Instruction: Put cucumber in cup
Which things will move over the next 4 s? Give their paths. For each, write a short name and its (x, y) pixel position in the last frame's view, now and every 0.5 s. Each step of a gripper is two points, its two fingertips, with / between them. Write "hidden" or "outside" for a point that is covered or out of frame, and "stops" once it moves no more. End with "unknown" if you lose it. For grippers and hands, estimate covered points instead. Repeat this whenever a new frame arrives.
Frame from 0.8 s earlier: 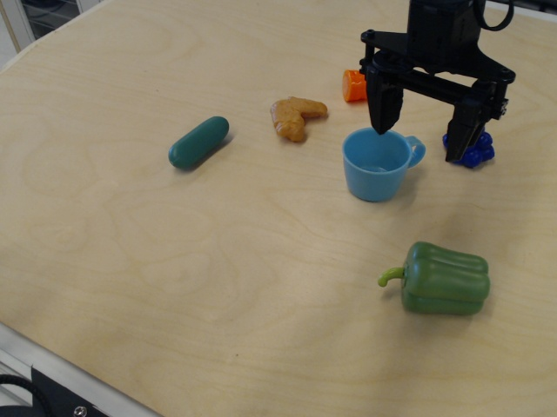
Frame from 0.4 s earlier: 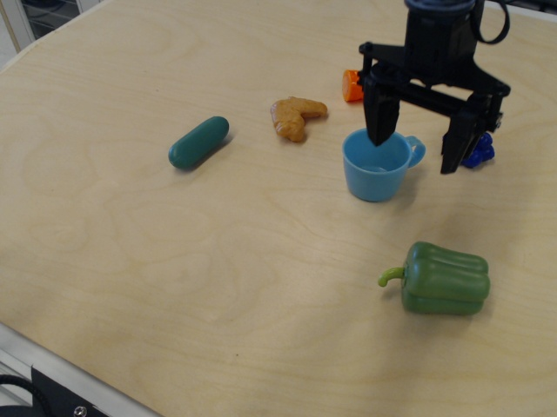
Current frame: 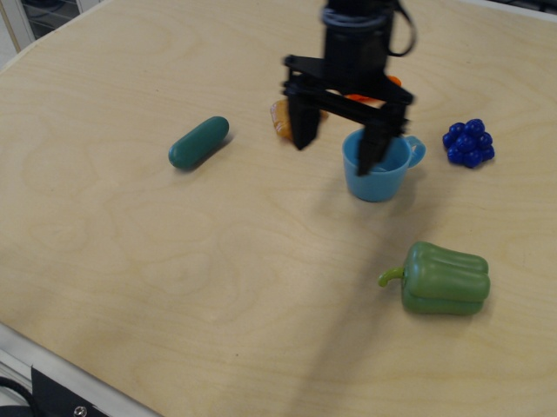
dark green toy cucumber: (199, 142) (199, 142) (199, 142) (201, 143) (202, 144) (212, 122) (261, 101) (353, 106) (387, 121)
black robot gripper: (301, 149)/(361, 175) (235, 130)/(286, 156) (170, 112)/(211, 136) (181, 125)/(215, 145) (191, 138)/(218, 153) (204, 123)/(229, 136) (252, 103)/(279, 116) (343, 107)/(372, 121) (376, 120)/(406, 134)

